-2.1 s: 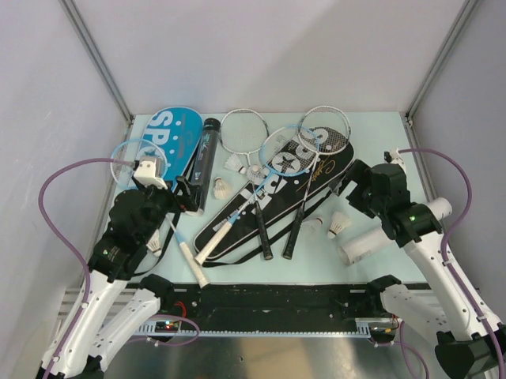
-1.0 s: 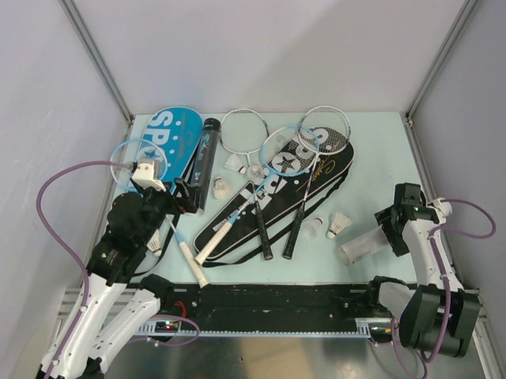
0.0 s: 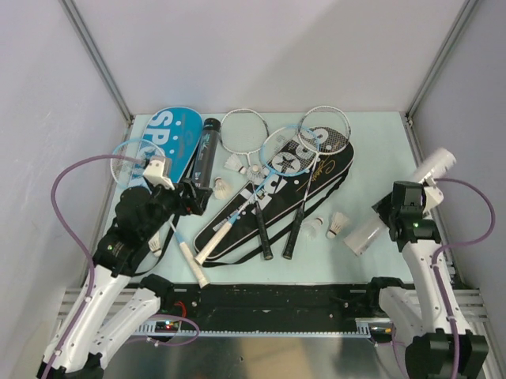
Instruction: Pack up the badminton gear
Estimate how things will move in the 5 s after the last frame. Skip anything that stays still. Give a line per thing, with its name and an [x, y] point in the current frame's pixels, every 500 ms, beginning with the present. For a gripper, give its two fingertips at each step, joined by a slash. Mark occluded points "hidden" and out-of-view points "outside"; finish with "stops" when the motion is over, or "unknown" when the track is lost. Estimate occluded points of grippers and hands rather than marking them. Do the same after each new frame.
white shuttlecock tube: [400, 202] [311, 153] [284, 183] [286, 194] [291, 199] [303, 190] [316, 181] [336, 167] [363, 153] [382, 153] [396, 157]
clear plastic tube lid: [448, 156] [297, 81] [226, 144] [224, 164] [228, 181] [246, 189] [264, 197] [274, 201] [274, 201] hidden hidden
robot's left gripper: [187, 185]/[211, 188] [201, 163]/[224, 169] [203, 137]/[221, 147] [225, 163]/[233, 168] [232, 171]/[232, 171] [224, 167]/[224, 167] [216, 162]/[216, 162] [234, 180]/[234, 180] [270, 184]/[270, 184] [274, 193]/[285, 195] [301, 217]/[313, 214]
robot's right gripper: [380, 206]/[393, 219] [303, 174]/[319, 168] [290, 202]/[298, 184] [293, 215]/[298, 196] [302, 214]/[306, 195] [307, 210]/[313, 190] [318, 213]/[325, 195] [337, 184]/[355, 173] [359, 175]/[381, 169] [365, 176]/[387, 172] [376, 180]/[398, 178]

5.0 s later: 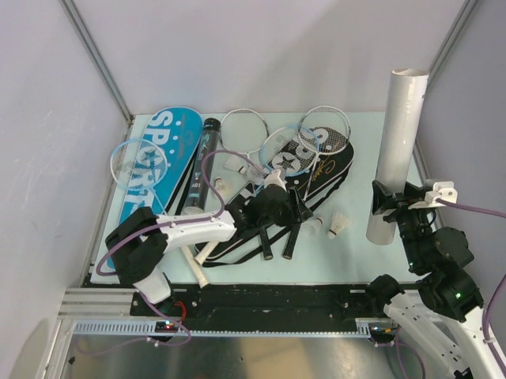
white shuttlecock tube: [396, 156] [398, 162] [394, 163] [392, 164] [382, 164] [337, 186] [317, 211] [314, 220] [307, 222] [303, 222] [301, 220]
white shuttlecock: [313, 227] [313, 227] hidden [315, 224] [313, 208] [250, 179] [224, 187] [227, 204] [240, 214] hidden hidden
robot's left gripper: [299, 216]/[312, 214] [312, 232]/[323, 226] [316, 226]/[324, 223] [321, 224]/[324, 223] [315, 213]/[315, 213] [253, 180]/[253, 180] [217, 193]/[217, 193] [224, 212]/[224, 212] [234, 219]/[234, 219] [241, 227]/[241, 227] [228, 211]/[234, 223]
robot's right gripper: [376, 180]/[398, 178] [379, 185]/[401, 184] [376, 187]/[397, 185] [373, 188]/[395, 185] [367, 189]/[388, 185] [341, 203]/[357, 189] [331, 227]/[339, 208] [327, 230]/[333, 210] [321, 230]/[326, 210] [315, 230]/[319, 210] [313, 228]/[317, 208]

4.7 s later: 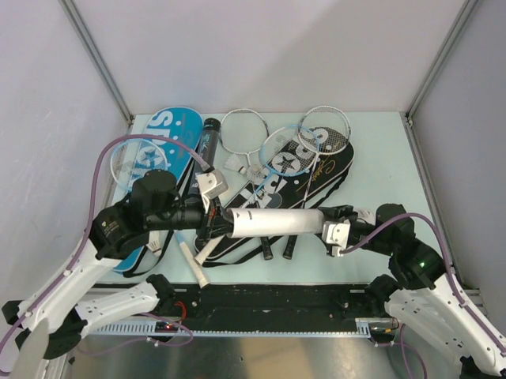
white shuttlecock tube: [301, 222] [301, 218] [300, 199] [308, 173] [329, 158] [339, 154] [342, 153] [333, 156] [307, 174] [295, 194] [295, 204]
white shuttlecock: [255, 173] [255, 173] [255, 173] [255, 173] [255, 173] hidden hidden hidden [230, 152] [215, 164] [213, 185]
robot's left gripper: [241, 226]/[241, 226] [214, 202]/[224, 220] [182, 173]/[204, 182] [187, 147]/[210, 148] [227, 154]/[245, 156] [243, 171]/[258, 173] [245, 169]/[252, 170] [250, 168]/[250, 168] [224, 149]/[224, 149] [207, 167]/[207, 167] [206, 185]/[206, 185]
robot's right gripper: [313, 229]/[316, 209] [313, 227]/[317, 207] [309, 218]/[317, 199] [311, 194]/[325, 180] [324, 184]/[341, 173] [333, 180]/[352, 171] [333, 180]/[351, 171] [331, 180]/[350, 171] [312, 192]/[326, 177] [302, 211]/[310, 192] [310, 213]/[317, 194]

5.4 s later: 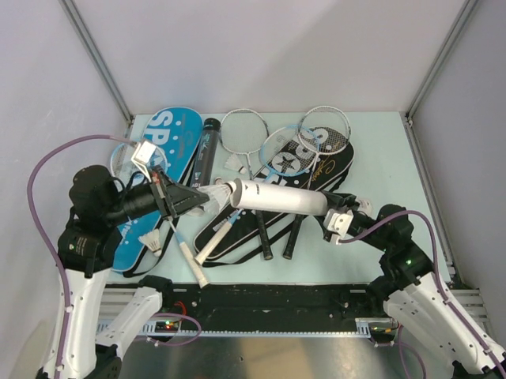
white shuttlecock tube: [300, 202] [300, 201] [295, 201] [291, 201] [289, 201] [289, 200] [286, 197] [287, 191] [295, 181] [299, 176] [298, 176]
robot's left gripper: [209, 194]/[209, 194] [220, 197]/[220, 197] [225, 197]/[225, 197] [225, 196]/[226, 196] [217, 194]/[224, 196] [208, 190]/[220, 192] [212, 190]/[225, 192] [174, 164]/[194, 168] [195, 140]/[213, 138] [223, 147]/[236, 145] [229, 161]/[239, 158]
robot's right gripper: [313, 210]/[321, 192] [310, 209]/[316, 190] [303, 209]/[308, 190] [302, 209]/[306, 190] [303, 209]/[307, 190] [303, 208]/[308, 189] [298, 206]/[304, 187] [302, 201]/[309, 182] [307, 197]/[318, 179] stops

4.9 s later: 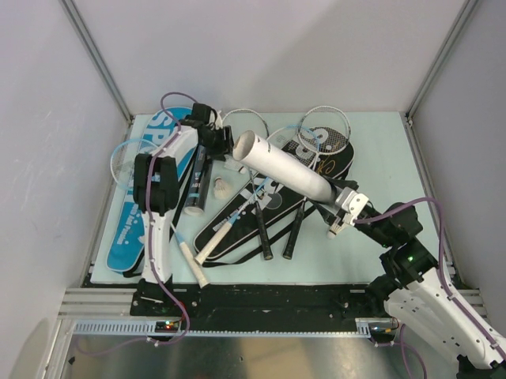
white shuttlecock tube: [299, 176] [296, 178] [292, 180] [289, 186] [283, 190] [282, 192] [282, 193] [283, 195] [283, 198] [280, 200] [285, 192]
white shuttlecock: [235, 164] [234, 166] [225, 158] [214, 146] [218, 156] hidden hidden hidden hidden hidden hidden
robot's left gripper: [226, 160]/[238, 157] [236, 160]/[236, 160] [230, 135]/[230, 135] [214, 136]/[214, 136] [219, 149]/[219, 149] [231, 161]/[232, 161] [224, 161]/[231, 164] [207, 151]/[219, 156] [212, 167]/[224, 171] [218, 174]/[231, 178] [201, 164]/[219, 170]
robot's right gripper: [309, 195]/[321, 177] [307, 196]/[319, 178] [306, 197]/[318, 179] [303, 204]/[313, 187] [297, 208]/[306, 190] [293, 209]/[301, 191] [293, 210]/[300, 191] [292, 212]/[300, 193] [292, 212]/[299, 193] [289, 214]/[295, 195] [294, 206]/[302, 188]

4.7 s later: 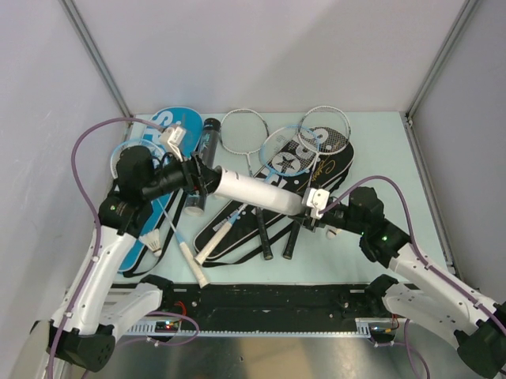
white shuttlecock tube: [279, 200] [289, 185] [309, 167] [330, 157] [338, 154] [339, 155] [337, 159] [326, 171] [311, 190] [305, 196] [305, 196]
clear plastic tube lid: hidden [274, 201] [274, 201] [274, 201] [274, 201] [274, 201] [274, 190] [253, 171] [227, 160] [225, 168] [232, 178]
robot's left gripper: [215, 171]/[229, 177] [188, 158]/[209, 162] [223, 177]/[241, 176] [265, 181]/[276, 181] [264, 194]/[272, 195] [264, 197]/[267, 198] [266, 196]/[266, 196] [248, 167]/[248, 167] [209, 154]/[209, 154] [216, 169]/[216, 169] [233, 178]/[233, 178]
robot's right gripper: [289, 213]/[295, 194] [299, 203]/[308, 185] [315, 188]/[330, 173] [333, 181]/[351, 167] [338, 179]/[357, 167] [339, 181]/[358, 168] [337, 182]/[357, 169] [331, 190]/[348, 176] [317, 209]/[328, 191] [315, 209]/[323, 190] [313, 206]/[321, 188]

